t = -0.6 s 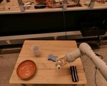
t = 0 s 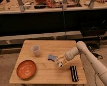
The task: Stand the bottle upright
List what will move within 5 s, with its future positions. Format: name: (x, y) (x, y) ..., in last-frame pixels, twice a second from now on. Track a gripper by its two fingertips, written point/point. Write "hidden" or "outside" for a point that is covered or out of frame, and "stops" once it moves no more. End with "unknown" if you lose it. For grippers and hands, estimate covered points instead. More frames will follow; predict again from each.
robot's right gripper: (59, 64)/(58, 63) (57, 65)/(57, 64) (54, 68)/(54, 67) (54, 67)/(54, 66) (55, 67)/(55, 66) (54, 67)/(54, 66) (56, 66)/(55, 65) (57, 65)/(56, 65) (58, 65)/(57, 64) (58, 63)/(58, 62) (59, 62)/(58, 61)

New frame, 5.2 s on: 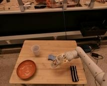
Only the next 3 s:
clear plastic bottle with white cap: (58, 61) (57, 63) (57, 65) (57, 67) (57, 69) stops
robot's right gripper: (58, 62)/(58, 61) (58, 63)/(58, 62) (57, 66)/(57, 66) (57, 69)/(56, 68) (58, 70)/(55, 66) (60, 74)/(54, 63) (60, 74)/(54, 63)

